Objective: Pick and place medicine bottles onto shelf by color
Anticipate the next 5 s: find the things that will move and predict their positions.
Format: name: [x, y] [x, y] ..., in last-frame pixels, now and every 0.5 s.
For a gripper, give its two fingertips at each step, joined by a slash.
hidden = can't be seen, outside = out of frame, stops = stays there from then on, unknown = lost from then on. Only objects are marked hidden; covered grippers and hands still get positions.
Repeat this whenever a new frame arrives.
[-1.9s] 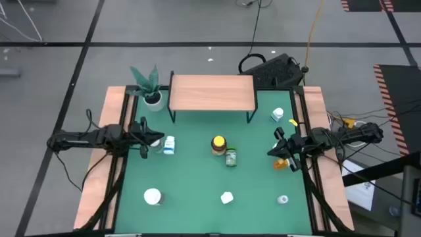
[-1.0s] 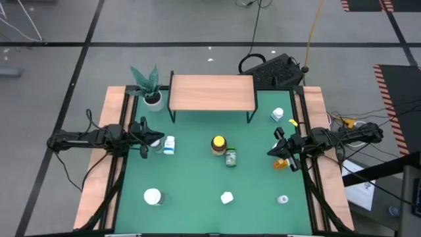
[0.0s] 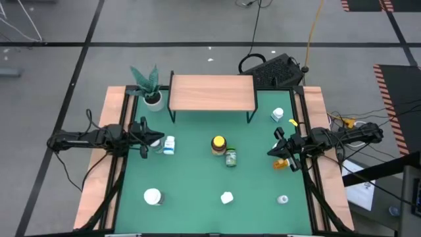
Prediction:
robot's left gripper: [165, 135]/[165, 135] [165, 135]/[165, 135] [165, 135]/[165, 135] [165, 135]/[165, 136] [164, 133]/[164, 133] [161, 128]/[161, 129] [168, 133]/[168, 134] [173, 136]/[173, 136] [174, 128]/[176, 136] [171, 138]/[173, 147] [170, 141]/[173, 150]
robot's right gripper: [267, 155]/[267, 155] [267, 155]/[267, 155] [267, 155]/[267, 155] [267, 155]/[267, 155] [262, 145]/[262, 143] [257, 143]/[257, 138] [258, 136]/[259, 130] [259, 127]/[261, 122] [262, 114]/[265, 110] [255, 131]/[256, 127] [257, 133]/[257, 128]

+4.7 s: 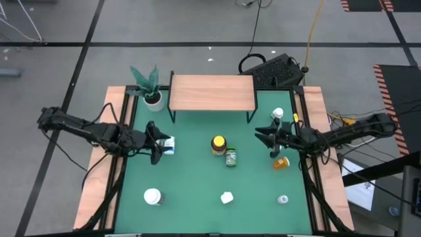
white-capped bottle with green and red label: hidden hidden hidden [157, 144] [157, 144] [157, 144] [160, 142] [174, 141] [202, 150] [218, 156] [222, 157]
robot's left gripper: [171, 138]/[173, 148] [171, 139]/[174, 148] [164, 137]/[168, 146] [153, 131]/[161, 143] [151, 131]/[160, 143] [148, 133]/[156, 144] [153, 134]/[158, 144] [167, 129]/[169, 140] [199, 141]/[196, 154] [217, 147]/[212, 159] [220, 147]/[214, 159]
robot's right gripper: [255, 135]/[256, 131] [256, 139]/[256, 133] [254, 148]/[253, 137] [251, 151]/[250, 141] [251, 151]/[250, 141] [251, 149]/[250, 140] [250, 152]/[248, 143] [237, 160]/[234, 146] [226, 159]/[222, 142] [226, 167]/[220, 151] [227, 168]/[220, 154]

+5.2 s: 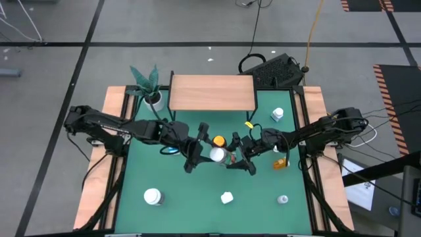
white-capped bottle with green and red label: [223, 157] [224, 152] [224, 147] [225, 144] [226, 142] [219, 135] [203, 110] [190, 86] [182, 76] stops
robot's left gripper: [220, 146]/[215, 159] [220, 139]/[219, 157] [223, 137]/[224, 155] [226, 134]/[230, 148] [225, 132]/[229, 145] [222, 129]/[226, 141] [203, 102]/[208, 114] [188, 72]/[192, 83] [181, 67]/[185, 76] stops
robot's right gripper: [226, 166]/[221, 154] [222, 160]/[222, 145] [223, 152]/[226, 138] [224, 147]/[229, 134] [225, 147]/[230, 133] [225, 145]/[233, 128] [226, 148]/[234, 131] [224, 152]/[231, 134] stops

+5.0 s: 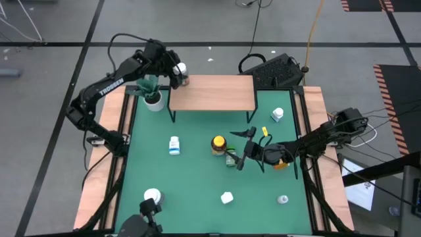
robot's left gripper: [180, 64]/[186, 77] [184, 59]/[190, 73] [191, 63]/[196, 78] [192, 115]/[191, 129] [190, 146]/[189, 159] [190, 142]/[190, 155] [208, 139]/[209, 151] [216, 138]/[218, 149] [220, 136]/[222, 147] stops
robot's right gripper: [223, 149]/[230, 132] [223, 150]/[229, 134] [223, 152]/[229, 134] [223, 157]/[228, 139] [222, 158]/[225, 140] [222, 162]/[224, 144] [227, 160]/[231, 141] [243, 162]/[249, 144] [247, 161]/[250, 144] stops

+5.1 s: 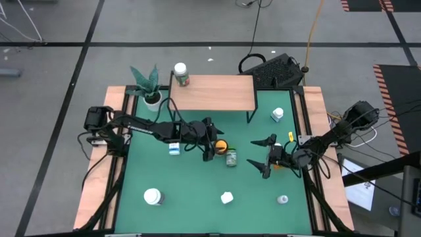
brown bottle with yellow cap: [220, 147] [220, 144] [220, 144] [220, 144] [215, 139] [194, 115] [180, 91] [180, 88] stops
robot's left gripper: [223, 134]/[223, 148] [221, 131]/[221, 147] [221, 132]/[221, 148] [223, 132]/[223, 147] [222, 134]/[222, 143] [191, 101]/[194, 112] [178, 79]/[183, 88] [179, 74]/[185, 82] stops

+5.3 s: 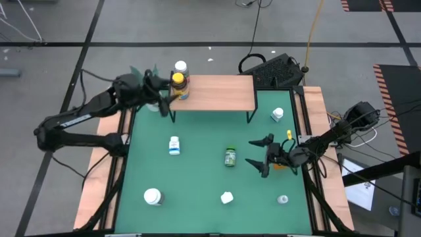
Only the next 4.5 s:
robot's left gripper: [175, 82]/[181, 94] [170, 132]/[171, 144] [164, 180]/[166, 192] [148, 183]/[156, 193] [146, 182]/[157, 190] [141, 197]/[154, 201] [141, 193]/[154, 198] [147, 188]/[158, 195] [147, 188]/[158, 195] [148, 191]/[159, 198]
robot's right gripper: [245, 159]/[248, 143] [245, 163]/[246, 147] [244, 166]/[245, 148] [239, 153]/[240, 135] stops

